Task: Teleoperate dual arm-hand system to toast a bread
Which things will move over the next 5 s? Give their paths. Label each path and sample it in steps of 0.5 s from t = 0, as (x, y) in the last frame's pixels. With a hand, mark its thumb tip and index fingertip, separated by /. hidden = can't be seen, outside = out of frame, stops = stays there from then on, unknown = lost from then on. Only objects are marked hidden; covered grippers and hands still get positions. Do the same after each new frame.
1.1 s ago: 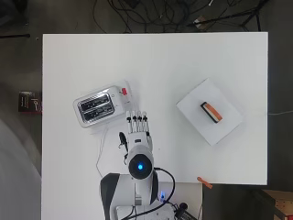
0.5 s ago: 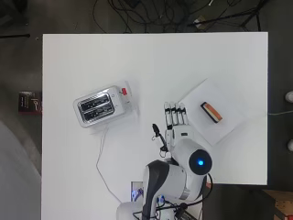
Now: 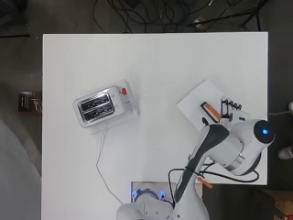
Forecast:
slice of bread: (212, 112) hidden hidden hidden (93, 88) hidden hidden (90, 95) hidden (90, 96) (92, 98)
white five-fingered robot hand: (204, 118)/(223, 98) (207, 116)/(219, 104) (200, 111)/(206, 103) (175, 104)/(178, 94) (94, 93)/(91, 82) (95, 99)/(91, 89) (94, 98)/(89, 87) (100, 96)/(105, 74) (93, 95)/(91, 75) (95, 99)/(95, 84) (105, 94)/(108, 78)

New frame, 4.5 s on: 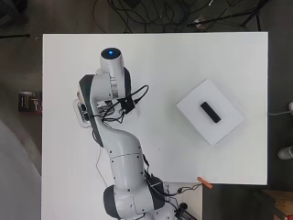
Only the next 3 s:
slice of bread: (90, 96) (92, 98) (94, 100) (96, 102) stops
white five-fingered robot hand: (95, 99)/(95, 84) (105, 94)/(108, 78) (116, 90)/(122, 73) (123, 87)/(132, 69) (123, 89)/(130, 73) (120, 93)/(128, 77) (104, 101)/(112, 78)

